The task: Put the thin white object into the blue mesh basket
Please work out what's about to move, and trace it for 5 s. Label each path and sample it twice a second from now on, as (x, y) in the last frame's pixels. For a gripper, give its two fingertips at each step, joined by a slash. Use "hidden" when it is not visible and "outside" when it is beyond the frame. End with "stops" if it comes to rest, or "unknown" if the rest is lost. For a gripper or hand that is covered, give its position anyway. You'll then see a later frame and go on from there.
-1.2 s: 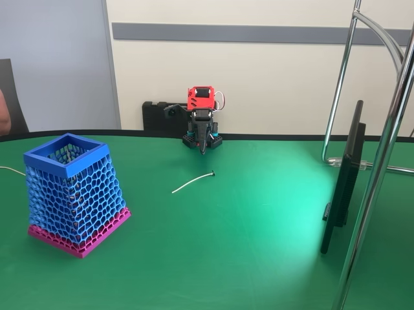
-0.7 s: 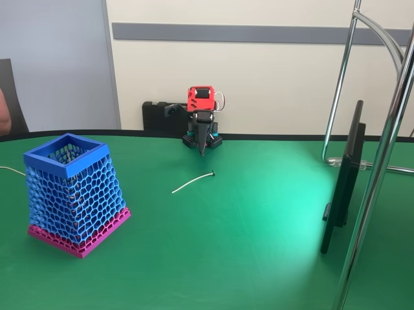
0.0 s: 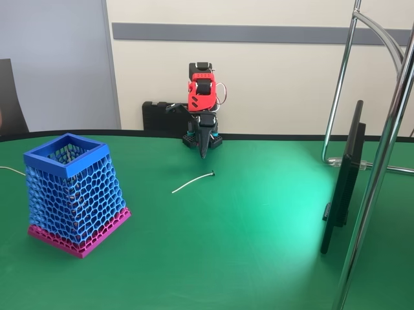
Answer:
thin white candle wick: (193, 181) (193, 181) (193, 181) (193, 181) (193, 181) (194, 181) (190, 171) (181, 156) (171, 141) (126, 137) (103, 136)
black robot gripper: (203, 158)/(203, 156) (201, 161)/(201, 158) (204, 166)/(201, 162) (207, 172)/(204, 167) (211, 176)/(207, 171) (211, 174)/(209, 171) (208, 166)/(207, 165) (203, 157)/(203, 154) (199, 147)/(199, 143) (155, 139)/(158, 141) (122, 132)/(127, 134)

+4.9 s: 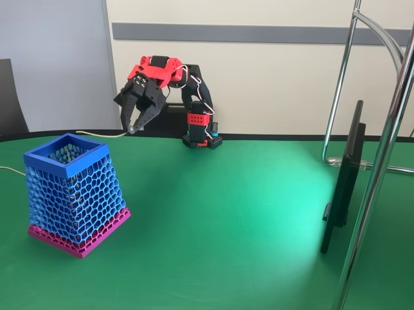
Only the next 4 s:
thin white candle wick: (105, 135) (94, 140) (88, 146) (82, 153) hidden hidden hidden hidden hidden
black robot gripper: (126, 132)/(131, 133) (107, 132)/(113, 136) (105, 105)/(114, 112) (103, 79)/(116, 88) (140, 57)/(149, 68) (204, 38)/(204, 52) (211, 99)/(210, 101) (208, 139)/(208, 137) (208, 151)/(208, 149)

